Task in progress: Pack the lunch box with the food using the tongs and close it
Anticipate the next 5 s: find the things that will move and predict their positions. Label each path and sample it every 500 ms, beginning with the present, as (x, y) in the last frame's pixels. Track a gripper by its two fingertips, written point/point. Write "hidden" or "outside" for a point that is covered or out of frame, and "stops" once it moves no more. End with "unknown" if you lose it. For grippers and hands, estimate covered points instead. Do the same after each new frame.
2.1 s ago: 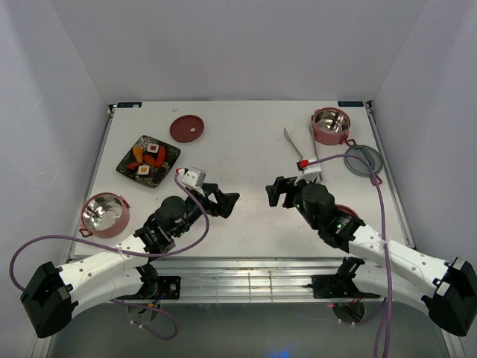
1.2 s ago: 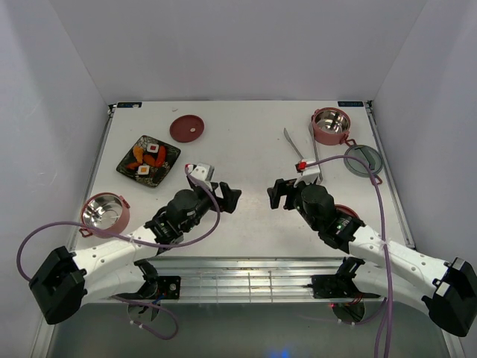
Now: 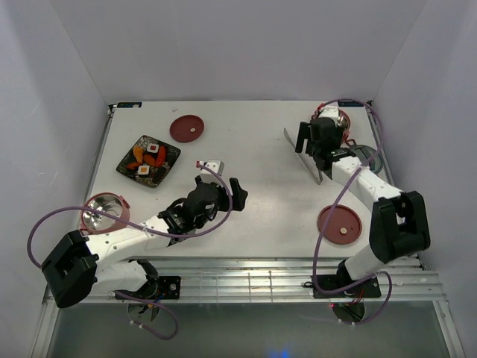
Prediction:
metal tongs: (306, 153) (298, 153) (289, 154) (278, 156) (261, 164) (251, 168) stops
robot's left gripper: (223, 188)/(245, 191) (216, 189)/(239, 192) (215, 188)/(238, 191) (213, 188)/(235, 190) (210, 188)/(232, 189) (205, 178)/(229, 176) (227, 165)/(250, 165) (236, 175)/(257, 178) (239, 175)/(259, 179) (240, 170)/(259, 173) (240, 167)/(258, 169)
robot's right gripper: (303, 143)/(327, 146) (317, 159)/(334, 161) (314, 162)/(319, 162) (288, 162)/(288, 162) (273, 168)/(274, 168) (248, 168)/(264, 170) (269, 178)/(291, 177) (267, 183)/(287, 178) (265, 185)/(285, 179) (268, 183)/(288, 176) (273, 180)/(293, 172)

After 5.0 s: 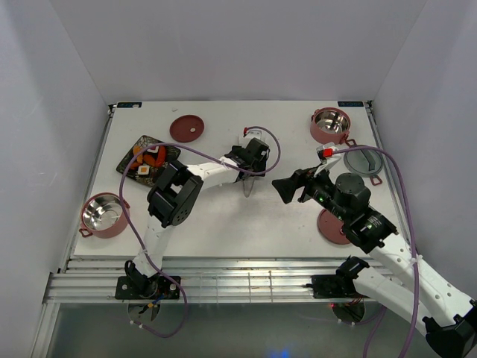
metal tongs: (251, 166) (248, 165) (238, 157) (218, 150) (181, 147) (165, 154) (162, 160) stops
robot's left gripper: (239, 167)/(257, 169) (238, 167)/(255, 168) (232, 167)/(245, 169) (220, 151)/(235, 152) (169, 145)/(185, 143) (154, 166)/(170, 163) (155, 170)/(170, 168) (154, 172)/(169, 170) (159, 169)/(173, 168) (158, 171)/(172, 169) (158, 173)/(170, 172)
robot's right gripper: (273, 180)/(293, 172) (273, 182)/(293, 174) (273, 182)/(293, 174) (273, 183)/(293, 174) (270, 186)/(290, 177) stops

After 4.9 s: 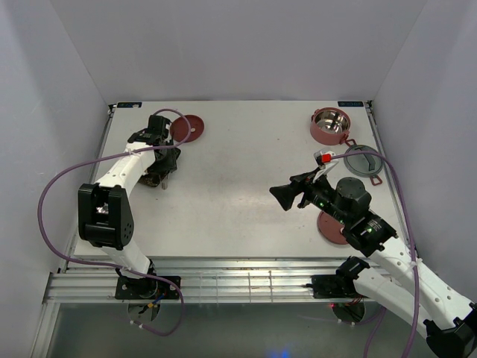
metal tongs: (163, 162) (163, 164) (162, 162) (151, 158) (137, 162) (124, 186) (122, 207) (123, 212) (127, 199) (131, 182) (135, 165)
robot's left gripper: (158, 172)/(170, 171) (159, 174)/(170, 172) (161, 173)/(169, 172) (151, 166)/(159, 164) (134, 170)/(141, 165) (124, 193)/(129, 186) (121, 215)/(125, 208) (123, 220)/(127, 213) (119, 223)/(126, 207) (113, 204)/(121, 188) (133, 175)/(145, 165)

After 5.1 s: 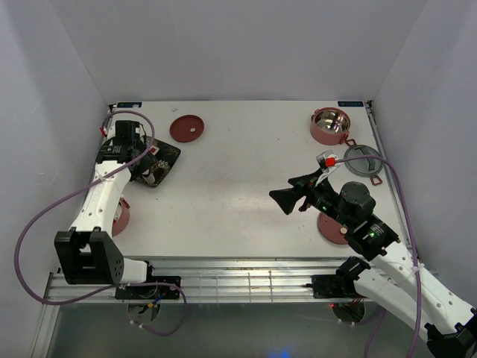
metal tongs: (136, 162) (144, 153) (150, 153) (152, 153) (155, 155) (157, 158) (157, 157) (156, 157) (143, 153) (128, 173) (114, 200)
robot's left gripper: (138, 173)/(150, 164) (147, 162)/(159, 154) (150, 163)/(162, 156) (152, 163)/(164, 156) (157, 163)/(169, 157) (157, 165)/(169, 159) (157, 167)/(169, 161) (159, 166)/(167, 162) (147, 156)/(156, 151) (120, 183)/(128, 176) (110, 212)/(116, 203)

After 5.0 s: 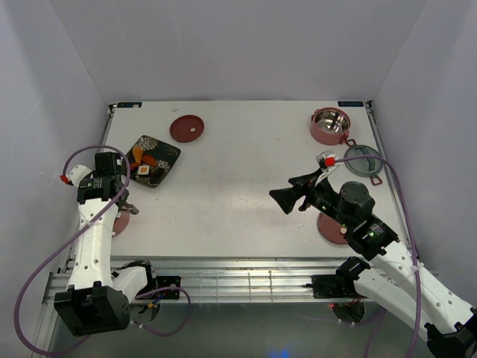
metal tongs: (114, 200) (113, 206) (115, 209) (112, 202) (111, 187) (119, 176) (130, 173) (123, 182) (116, 191) (113, 198) (114, 205)
robot's left gripper: (110, 211)/(116, 202) (110, 218)/(115, 210) (114, 220)/(119, 211) (110, 217)/(118, 202) (106, 202)/(115, 186) (126, 181)/(137, 169) (144, 175)/(156, 167) (116, 174)/(129, 163) (102, 202)/(115, 190) (104, 214)/(114, 201) (111, 222)/(118, 209)

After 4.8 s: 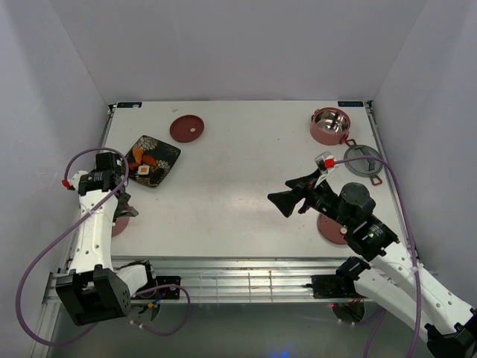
metal tongs: (114, 205) (114, 205) (115, 204) (114, 199) (114, 195) (116, 195) (114, 194) (116, 197) (115, 184) (119, 164) (125, 156)
red sausage: hidden hidden hidden hidden (114, 214) hidden hidden hidden (105, 219) hidden hidden
robot's left gripper: (110, 221)/(118, 208) (110, 220)/(117, 209) (111, 216)/(115, 209) (114, 206)/(118, 201) (118, 203)/(122, 198) (116, 198)/(120, 194) (118, 200)/(121, 196) (118, 208)/(121, 205) (116, 187)/(120, 184) (131, 172)/(138, 166) (134, 166)/(143, 160)

